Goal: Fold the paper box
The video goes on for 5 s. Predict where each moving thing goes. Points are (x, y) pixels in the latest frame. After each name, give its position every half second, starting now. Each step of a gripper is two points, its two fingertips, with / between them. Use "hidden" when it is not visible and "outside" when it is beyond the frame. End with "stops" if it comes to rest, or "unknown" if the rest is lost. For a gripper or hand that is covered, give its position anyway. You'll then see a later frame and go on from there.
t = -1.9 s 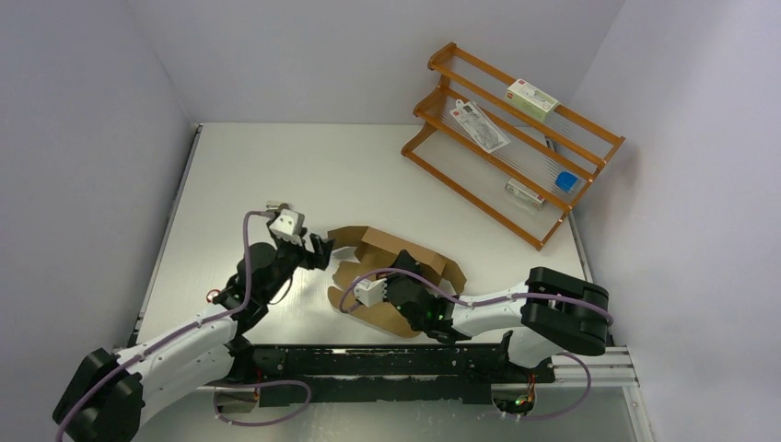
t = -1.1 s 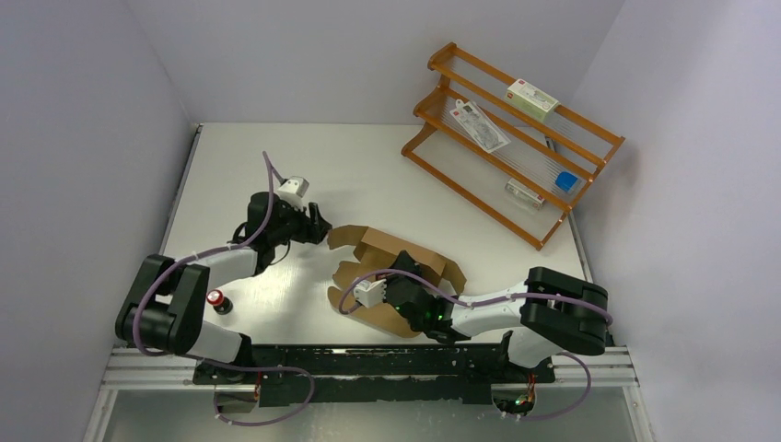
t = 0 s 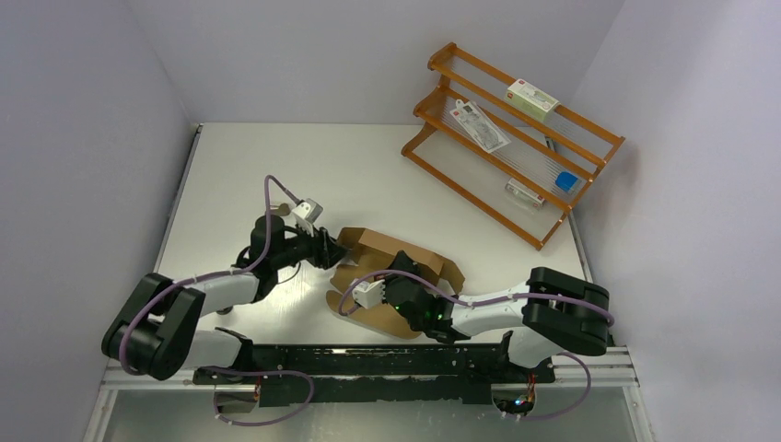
brown cardboard box: (389, 281) (387, 282) (378, 277) (375, 269) (375, 267) (376, 268) (377, 269) (378, 269) (383, 272) (386, 276) (386, 278)
robot's left gripper: (339, 243)/(350, 251) (339, 239)/(342, 240) (327, 231)/(327, 231) (322, 227)/(323, 227) (323, 227)/(323, 227) (324, 229)/(324, 229) (324, 229)/(325, 229) (326, 230)/(327, 230) (334, 240)/(335, 241) (341, 250)/(342, 251) (334, 251)/(339, 253)
robot's right gripper: (398, 253)/(398, 253) (396, 252)/(396, 252) (387, 248)/(387, 244) (398, 250)/(402, 234) (400, 247)/(405, 229) (400, 242)/(403, 229) (402, 240)/(405, 229) (404, 235)/(404, 235) (407, 237)/(407, 237) (407, 246)/(407, 246) (406, 254)/(406, 254)

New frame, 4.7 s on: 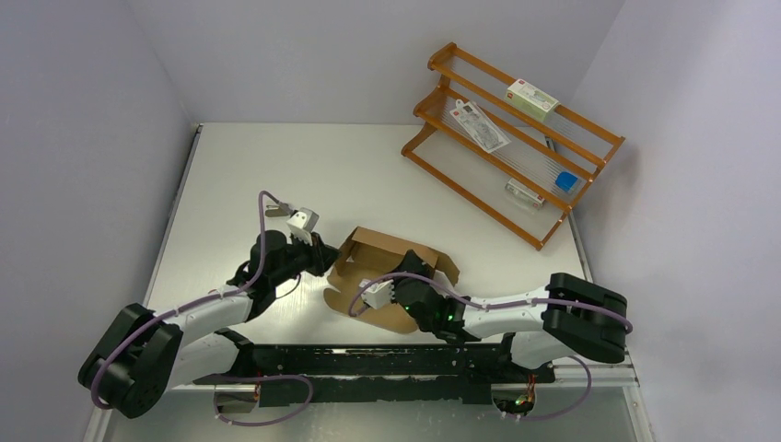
robot's left gripper: (340, 252)/(342, 253) (326, 236)/(337, 241) (307, 228)/(317, 230) (327, 242)/(333, 244) (338, 250)/(344, 253) (340, 255)/(347, 259) (342, 252)/(349, 257) (343, 247)/(351, 252) (343, 245)/(351, 249) (341, 247)/(349, 250) (337, 251)/(348, 253)
robot's right gripper: (407, 251)/(407, 251) (406, 254)/(406, 254) (406, 255)/(406, 255) (403, 253)/(403, 253) (402, 254)/(402, 254) (400, 258)/(400, 258) (398, 259)/(398, 259) stops

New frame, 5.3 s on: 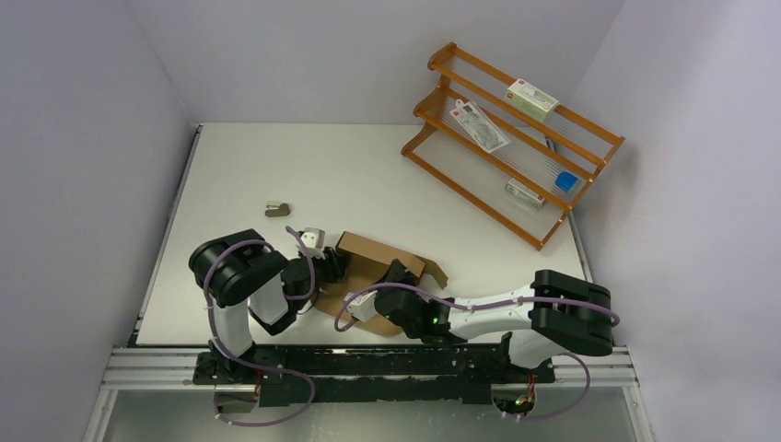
brown cardboard box: (372, 282) (372, 282) (370, 282) (366, 282) (364, 281) (365, 283) (366, 284) (362, 284) (357, 283) stops
robot's left gripper: (339, 251)/(351, 254) (341, 247)/(350, 249) (337, 245)/(344, 246) (331, 245)/(337, 244) (326, 240)/(332, 239) (321, 242)/(334, 240) (310, 243)/(331, 242) (293, 249)/(320, 247) (292, 242)/(325, 242) (288, 228)/(320, 225) (308, 232)/(331, 231)
robot's right gripper: (392, 262)/(392, 262) (392, 262)/(392, 262) (389, 262)/(389, 262) (383, 263)/(383, 263) (379, 263)/(379, 263) (379, 264)/(379, 264) (382, 262)/(382, 261) (382, 261)/(381, 257) (380, 276)/(385, 243) (380, 265)/(411, 238) (387, 260)/(419, 260)

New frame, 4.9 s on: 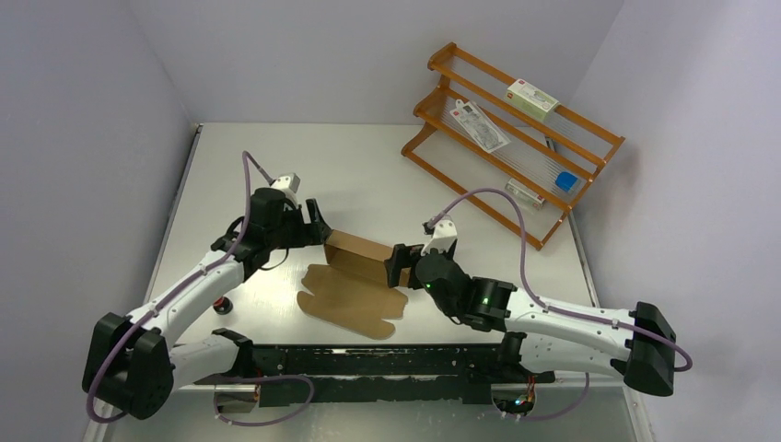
robot's left gripper: (304, 232)/(330, 230) (320, 234)/(335, 233) (326, 244)/(335, 243) (324, 249)/(331, 248) (316, 252)/(322, 251) (313, 252)/(320, 251) (312, 252)/(319, 251) (312, 252)/(319, 251) (312, 252)/(319, 251) (308, 252)/(316, 250) (302, 241)/(312, 239)
robot's right gripper: (387, 260)/(422, 255) (391, 256)/(415, 262) (390, 255)/(404, 258) (386, 248)/(398, 251) (379, 243)/(389, 245) (381, 239)/(403, 241) (396, 263)/(418, 264) (390, 264)/(407, 264) (379, 263)/(390, 261) (378, 261)/(395, 256) (391, 255)/(418, 245)

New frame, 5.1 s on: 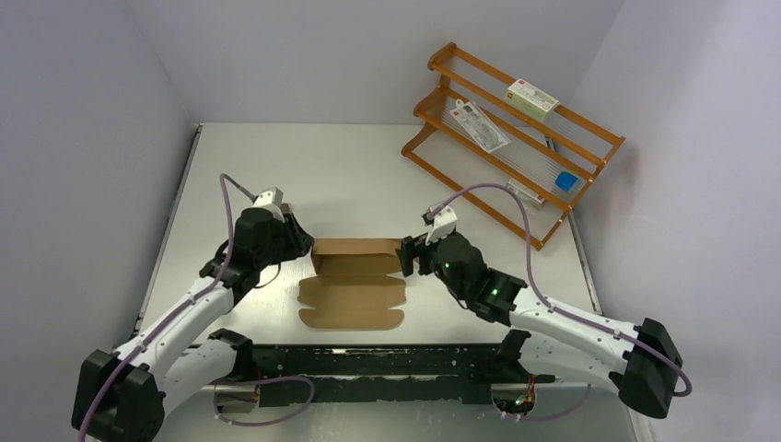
robot's left gripper: (301, 241)/(313, 239) (294, 234)/(315, 232) (297, 241)/(318, 238) (304, 243)/(320, 242) (313, 246)/(326, 245) (320, 251)/(332, 250) (313, 251)/(326, 250) (312, 253)/(325, 251) (306, 251)/(321, 249) (294, 255)/(319, 251) (292, 219)/(322, 217)
robot's right gripper: (397, 248)/(425, 237) (407, 247)/(431, 229) (396, 246)/(414, 227) (395, 249)/(401, 242) (396, 247)/(398, 246) (395, 248)/(398, 246) (394, 255)/(400, 252) (391, 259)/(394, 258) (379, 240)/(381, 239) (375, 234)/(376, 234) (375, 234)/(376, 234)

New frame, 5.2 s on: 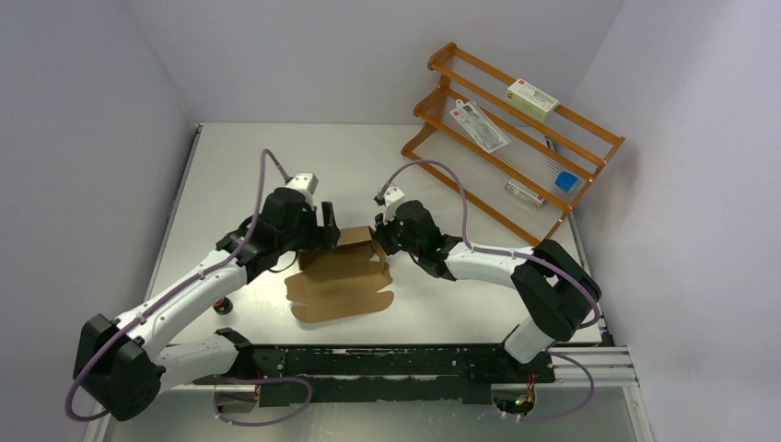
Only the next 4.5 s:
brown cardboard box: (339, 275) (338, 277) (337, 277) (337, 277) (338, 277) (341, 278) (345, 280) (362, 286) (371, 291) (374, 290)
robot's left gripper: (311, 231)/(340, 233) (328, 230)/(358, 239) (326, 231)/(356, 240) (326, 231)/(356, 239) (329, 232)/(358, 241) (333, 232)/(362, 241) (339, 234)/(366, 243) (337, 229)/(367, 238) (350, 238)/(377, 245) (360, 247)/(383, 253)
robot's right gripper: (374, 235)/(375, 234) (371, 237)/(372, 236) (372, 241)/(375, 238) (395, 230)/(404, 225) (386, 254)/(395, 246) (373, 262)/(385, 249) (370, 258)/(380, 247) (377, 251)/(381, 247) (376, 251)/(379, 249) (380, 246)/(383, 244)

